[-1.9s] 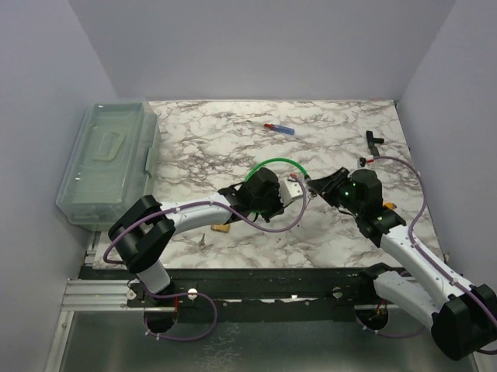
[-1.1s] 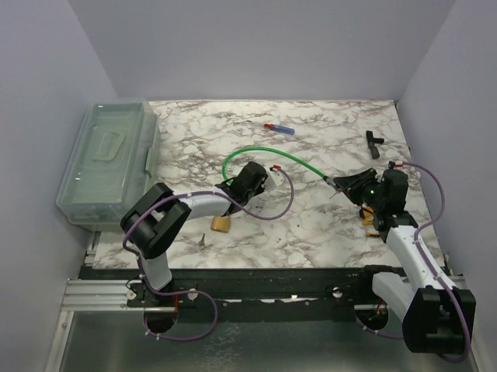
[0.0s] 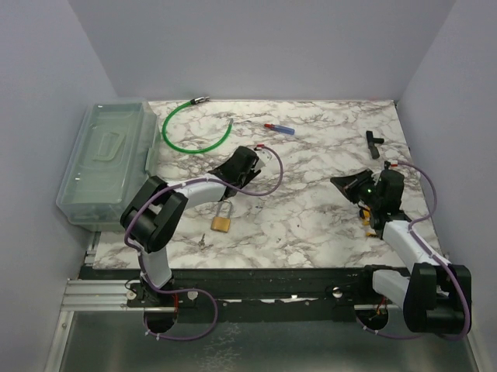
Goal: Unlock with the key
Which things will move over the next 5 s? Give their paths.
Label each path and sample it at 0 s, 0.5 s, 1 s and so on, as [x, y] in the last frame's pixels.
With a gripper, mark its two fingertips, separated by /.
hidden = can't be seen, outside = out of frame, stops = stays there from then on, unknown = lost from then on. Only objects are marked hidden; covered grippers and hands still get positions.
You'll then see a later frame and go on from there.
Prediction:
brass padlock: [221, 218] [221, 218] [221, 218] [221, 218] [221, 218] [221, 218] [221, 218] [225, 218] [237, 217] [241, 214] [253, 207]
robot's left gripper: [229, 165]/[238, 175] [217, 145]/[236, 152] [209, 140]/[233, 146] [187, 133]/[215, 136] [171, 132]/[199, 131] [168, 130]/[195, 128] [168, 130]/[194, 128] [170, 130]/[195, 128] stops
robot's right gripper: [333, 179]/[333, 179] [332, 175]/[342, 188] [304, 184]/[321, 198] [295, 188]/[315, 203] [242, 207]/[267, 215] [212, 213]/[238, 218] [217, 219]/[232, 220] [236, 216]/[240, 216] [242, 210]/[248, 209] [244, 212]/[248, 212] [253, 204]/[253, 204]

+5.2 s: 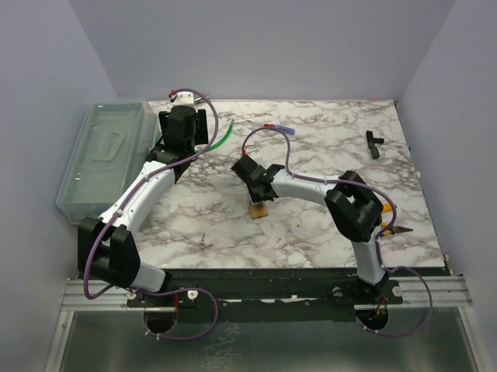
brass padlock: [257, 204] [270, 194] stops
robot's left gripper: [174, 130]/[198, 128] [175, 130]/[198, 128] [163, 128]/[188, 125] [157, 125]/[182, 120] [156, 125]/[181, 120] [157, 125]/[181, 120] [159, 124]/[182, 120] [172, 125]/[194, 123] [210, 137]/[229, 137] [210, 165]/[228, 164] [198, 180]/[216, 180]
robot's right gripper: [262, 196]/[262, 196] [269, 182]/[275, 179] [235, 184]/[251, 181] [197, 232]/[210, 228] [199, 245]/[209, 242] [200, 246]/[207, 244] [204, 245]/[204, 245] [246, 243]/[246, 243] [268, 231]/[268, 231] [259, 238]/[275, 227] [257, 242]/[269, 231]

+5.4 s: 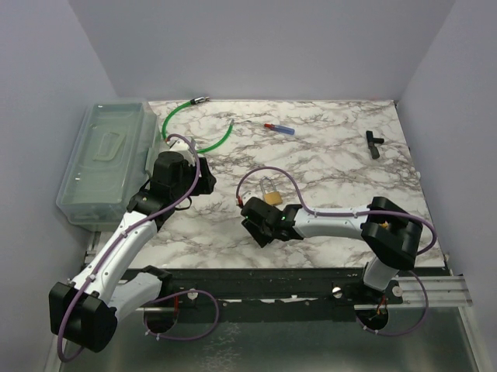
small silver keys: hidden hidden [273, 250] [273, 250] [272, 250] [270, 249] [269, 248] hidden [273, 226] [270, 223] [268, 225]
robot's left gripper: [197, 179]/[214, 179] [197, 178]/[214, 179] [202, 178]/[217, 179] [203, 178]/[218, 179] [203, 178]/[218, 179] [203, 178]/[218, 179] [212, 184]/[224, 184] [234, 212]/[246, 212] [251, 219]/[257, 225] [266, 221]/[270, 230] [273, 228]/[274, 229]
robot's right gripper: [258, 239]/[267, 231] [259, 235]/[259, 235] [263, 231]/[264, 230] [268, 243]/[277, 238] [269, 249]/[278, 245] [269, 246]/[269, 246] [271, 239]/[271, 239] [271, 230]/[271, 230] [273, 219]/[273, 219] [272, 224]/[272, 224] [268, 227]/[268, 227]

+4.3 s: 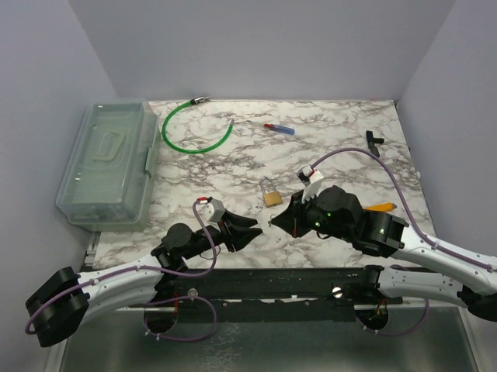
small silver keys: [271, 222] [269, 225] [266, 225] [264, 220] [260, 222] [256, 222] [258, 225] [258, 228] [257, 228] [257, 231] [261, 237]
robot's left gripper: [257, 221]/[262, 229] [270, 223]/[274, 233] [273, 229]/[273, 229] [269, 227]/[269, 227] [265, 229]/[265, 229] [259, 233]/[259, 233] [258, 236]/[258, 236] [260, 236]/[260, 236] [258, 239]/[259, 239] [250, 228]/[256, 244] [248, 233]/[250, 242]
robot's right gripper: [273, 220]/[273, 220] [271, 226]/[271, 226] [267, 226]/[267, 226] [265, 231]/[277, 222] [258, 222]/[266, 215] [259, 220]/[260, 220] [259, 228]/[267, 219] [257, 227]/[263, 221] [258, 228]/[258, 228] [261, 228]/[261, 228] [270, 237]/[270, 237]

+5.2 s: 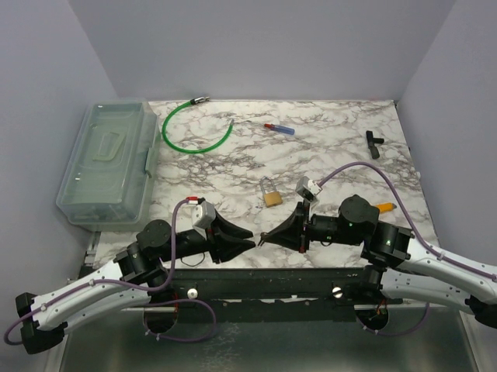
small silver keys: [262, 239] [262, 235] [261, 236] [261, 236] [259, 237] [258, 238] [257, 235] [256, 236] [260, 246] stops
robot's left gripper: [253, 235]/[256, 243] [260, 236]/[261, 241] [262, 239]/[263, 242] [259, 240]/[260, 242] [258, 241]/[258, 241] [256, 242]/[256, 242] [253, 239]/[253, 239] [253, 240]/[253, 240] [256, 249]/[256, 249] [254, 253]/[254, 253] [253, 256]/[253, 256]
robot's right gripper: [266, 237]/[266, 237] [263, 236]/[263, 236] [263, 236]/[263, 236] [263, 236]/[263, 236] [262, 237]/[262, 237] [262, 239]/[262, 239] [262, 248]/[264, 239] [267, 243]/[273, 225] [259, 248]/[261, 226] [256, 252]/[257, 234] [257, 257]/[257, 241]

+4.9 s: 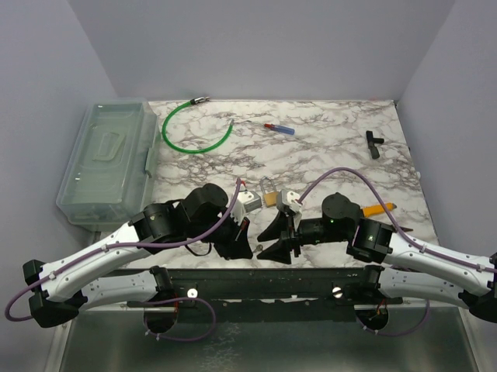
small silver keys: [259, 250] [259, 251] [255, 254] [252, 257] [251, 257] [255, 250] [279, 221] [301, 213] [311, 205] [292, 202] [281, 201]
robot's left gripper: [252, 256]/[252, 256] [253, 258]/[253, 258] [253, 259]/[253, 259] [247, 261]/[247, 261] [244, 260]/[245, 263] [228, 235]/[243, 257] [223, 209]/[251, 219] [234, 190]/[263, 192] [254, 187]/[279, 186] [259, 188]/[276, 177] [260, 196]/[270, 185]
robot's right gripper: [257, 256]/[257, 240] [257, 258]/[256, 240] [255, 252]/[256, 240] [255, 254]/[255, 254] [252, 258]/[252, 258] [258, 242]/[258, 242] [286, 221]/[286, 221] [306, 214]/[306, 214] [317, 206]/[317, 206] [294, 203]/[294, 203] [279, 200]/[279, 200]

